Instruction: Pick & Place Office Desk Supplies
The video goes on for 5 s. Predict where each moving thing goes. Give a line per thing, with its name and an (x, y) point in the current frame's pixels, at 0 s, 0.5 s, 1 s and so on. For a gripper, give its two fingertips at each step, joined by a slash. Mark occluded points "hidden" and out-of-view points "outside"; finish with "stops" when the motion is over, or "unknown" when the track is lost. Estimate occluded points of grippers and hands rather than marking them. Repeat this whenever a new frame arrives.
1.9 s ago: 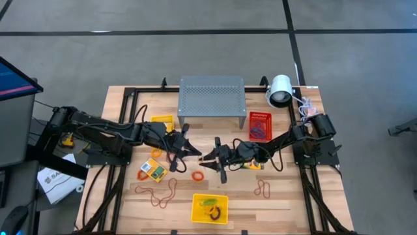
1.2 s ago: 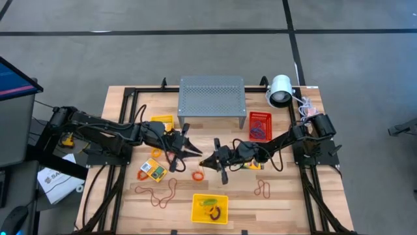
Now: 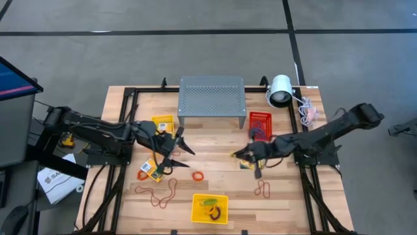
yellow rubber band: (234, 155) (250, 135) (254, 128) (256, 127) (258, 126) (259, 126) (259, 126) (258, 129) hidden hidden hidden
robot's left gripper: (195, 155)/(190, 166) (189, 151)/(184, 163) (190, 144)/(186, 156) (191, 140)/(187, 151) stops
robot's right gripper: (231, 155)/(231, 155) (249, 140)/(249, 140) (255, 124)/(255, 124) (258, 123)/(258, 123) (259, 124)/(259, 124) (261, 125)/(261, 125) (263, 126)/(263, 126) (263, 124)/(263, 124) (258, 128)/(258, 128) (256, 132)/(257, 131) (254, 133)/(259, 128)

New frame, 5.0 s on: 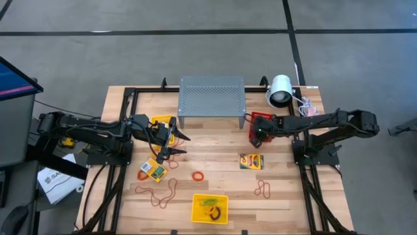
robot's left gripper: (191, 141)/(187, 152) (190, 141)/(187, 152) (190, 143)/(186, 154) (188, 151)/(183, 161) (187, 161)/(181, 171) (194, 174)/(188, 184) (198, 177)/(192, 187) stops
robot's right gripper: (254, 133)/(259, 128) (249, 128)/(254, 122) (235, 136)/(238, 127) (236, 165)/(236, 156) (244, 184)/(245, 175) (259, 188)/(260, 180) (263, 188)/(264, 180) stops

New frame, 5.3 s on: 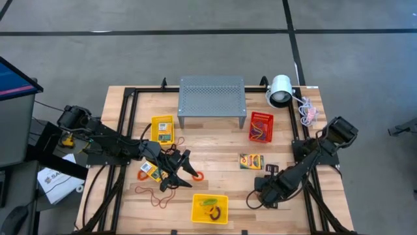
red rubber band: (263, 189) (262, 188) (261, 183) (260, 178) (263, 169) (266, 157) (268, 144) (267, 143) (255, 149) (259, 138) (262, 132)
robot's right gripper: (264, 188)/(265, 183) (264, 183)/(264, 183) (262, 178)/(262, 178) (262, 172)/(262, 172) (265, 162)/(265, 162) (267, 146)/(267, 146) (271, 131)/(271, 131) (268, 135)/(268, 135) (265, 138)/(265, 138) (263, 131)/(263, 131) (262, 123)/(262, 123)

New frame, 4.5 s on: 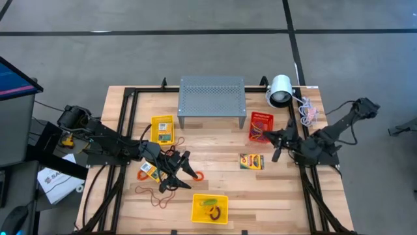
red rubber band: (259, 138) (262, 132) (263, 127) (261, 129) (260, 130) (259, 129) (259, 129) (259, 129) hidden hidden hidden
robot's left gripper: (197, 179)/(191, 189) (197, 180)/(190, 190) (197, 181)/(190, 190) (197, 180)/(190, 190) (200, 172)/(195, 183) (203, 157)/(201, 168) (203, 155)/(202, 166) (203, 155)/(202, 166) (202, 156)/(201, 167) (200, 158)/(198, 168) (192, 155)/(190, 165)
robot's right gripper: (263, 131)/(263, 131) (262, 123)/(262, 123) (265, 116)/(265, 116) (262, 122)/(262, 122) (260, 127)/(260, 127) (261, 129)/(261, 129) (258, 131)/(259, 130) (255, 133)/(259, 127) (249, 127)/(254, 121) (236, 134)/(238, 126) (233, 144)/(233, 134)

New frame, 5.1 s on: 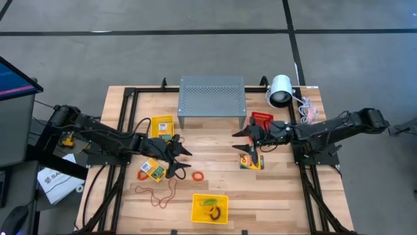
orange spiral hair tie: (197, 176) (197, 176) (197, 176) (197, 176) (197, 176) (196, 174) (198, 173) (200, 166) (204, 157) (208, 151) (209, 150)
robot's left gripper: (192, 156)/(191, 166) (195, 163)/(195, 172) (197, 171)/(196, 180) (196, 168)/(195, 177) (196, 169)/(196, 176) (195, 170)/(195, 174) (196, 170)/(195, 171) (199, 162)/(199, 162) (202, 153)/(202, 154) (204, 148)/(205, 148) (205, 147)/(205, 148)
robot's right gripper: (232, 145)/(232, 136) (227, 147)/(227, 138) (228, 148)/(228, 139) (228, 150)/(228, 140) (228, 150)/(228, 141) (229, 150)/(229, 141) (229, 150)/(229, 141) (229, 150)/(229, 141) (225, 154)/(224, 145) (217, 155)/(216, 147) (213, 156)/(212, 147)

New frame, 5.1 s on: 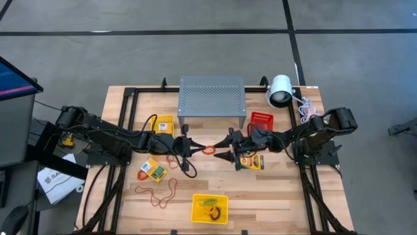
orange spiral hair tie: (209, 150) (209, 151) (209, 153) (209, 157) (211, 174) (209, 185) (208, 196) (206, 207) (208, 208) stops
robot's left gripper: (205, 147)/(205, 148) (206, 148)/(206, 149) (207, 152)/(207, 154) (207, 151)/(205, 161) (198, 152)/(196, 162) (193, 166)/(189, 176) (188, 177)/(183, 186) (187, 179)/(182, 188) (185, 183)/(179, 192) stops
robot's right gripper: (213, 155)/(212, 147) (213, 151)/(213, 150) (213, 153)/(213, 152) (214, 156)/(214, 156) (216, 173)/(216, 173) (222, 189)/(222, 189) (215, 197)/(215, 197) (208, 207)/(208, 206) (211, 210)/(211, 210) stops

